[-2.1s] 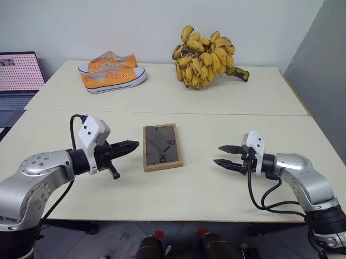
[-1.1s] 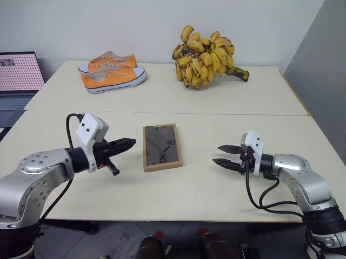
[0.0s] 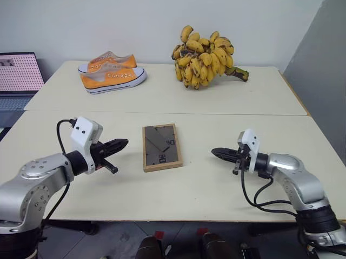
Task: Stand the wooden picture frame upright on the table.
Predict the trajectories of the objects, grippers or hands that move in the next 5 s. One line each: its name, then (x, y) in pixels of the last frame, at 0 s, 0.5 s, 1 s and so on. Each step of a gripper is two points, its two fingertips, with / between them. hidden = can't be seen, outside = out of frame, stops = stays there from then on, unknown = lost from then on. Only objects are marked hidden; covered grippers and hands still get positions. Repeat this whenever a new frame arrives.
wooden picture frame: (162, 147) (165, 147) (176, 145) (187, 146) (187, 146) (187, 146) (187, 146) (187, 146) (187, 146) (187, 145) (190, 147)
left gripper: (128, 141)/(127, 140) (138, 144)/(137, 142) (158, 140)/(157, 139) (168, 145)/(167, 144) (165, 153)/(164, 153) (166, 156)/(165, 157) (170, 154)/(167, 156) (174, 157)/(170, 158) (176, 157)/(172, 159) (179, 156)/(174, 159) (180, 155)/(176, 159)
right gripper: (211, 152)/(212, 150) (194, 148)/(195, 147) (198, 148)/(199, 146) (208, 146)/(210, 144) (221, 147)/(222, 145) (226, 155)/(227, 153) (228, 159)/(229, 157) (220, 159)/(221, 157) (207, 158)/(209, 157) (206, 158)/(207, 156) (215, 155)/(216, 154)

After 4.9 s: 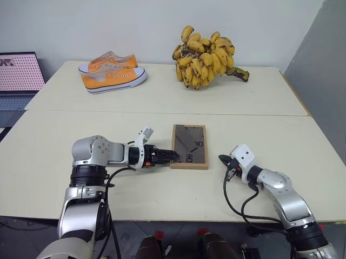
wooden picture frame: (190, 147) (191, 147) (192, 148) (184, 143) (183, 142) (188, 139) (185, 132) (181, 105) (181, 82) (186, 82) (187, 82)
left gripper: (180, 155)/(175, 159) (183, 155)/(178, 159) (183, 154)/(178, 158) (183, 155)/(175, 161) (184, 154)/(175, 161) (184, 150)/(179, 153) (182, 144)/(178, 147) (180, 126)/(173, 125) (176, 111)/(167, 106) (178, 112)/(168, 106) (179, 111)/(170, 105)
right gripper: (218, 157)/(220, 155) (202, 149)/(203, 147) (214, 144)/(215, 142) (202, 152)/(203, 151) (203, 152)/(204, 151) (204, 152)/(205, 151) (210, 152)/(212, 150) (210, 123)/(214, 119) (204, 88)/(211, 81) (193, 91)/(204, 81) (190, 88)/(203, 79)

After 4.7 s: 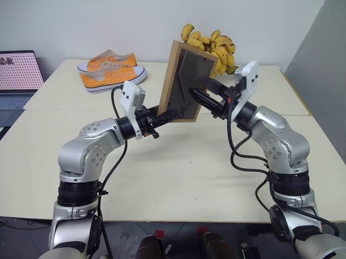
wooden picture frame: (187, 82) (187, 81) (189, 79) (191, 79) (188, 95) (187, 117) (189, 119) (190, 117) (190, 117) (189, 119) (183, 123)
left gripper: (178, 113)/(169, 106) (179, 109)/(171, 104) (182, 107)/(173, 102) (183, 107)/(174, 103) (180, 120)/(173, 118) (178, 137)/(174, 138) (180, 139)/(175, 141) (182, 136)/(177, 138) (185, 134)/(176, 138) (189, 132)/(172, 140) (169, 141)/(155, 143)
right gripper: (188, 89)/(200, 79) (192, 87)/(206, 79) (195, 89)/(210, 81) (207, 103)/(223, 89) (222, 123)/(236, 102) (216, 129)/(223, 107) (211, 122)/(215, 102) (210, 116)/(210, 102) (209, 112)/(207, 102) (208, 111)/(205, 105) (199, 123)/(199, 116)

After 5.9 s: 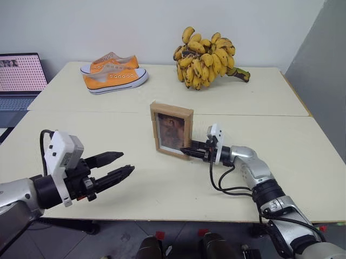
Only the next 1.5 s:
wooden picture frame: (172, 131) (173, 135) (179, 134) (184, 133)
left gripper: (135, 167)/(124, 154) (130, 159)/(119, 146) (135, 153)/(124, 140) (144, 147)/(134, 135)
right gripper: (180, 149)/(185, 142) (179, 155)/(185, 147) (187, 159)/(194, 147) (215, 165)/(220, 150)

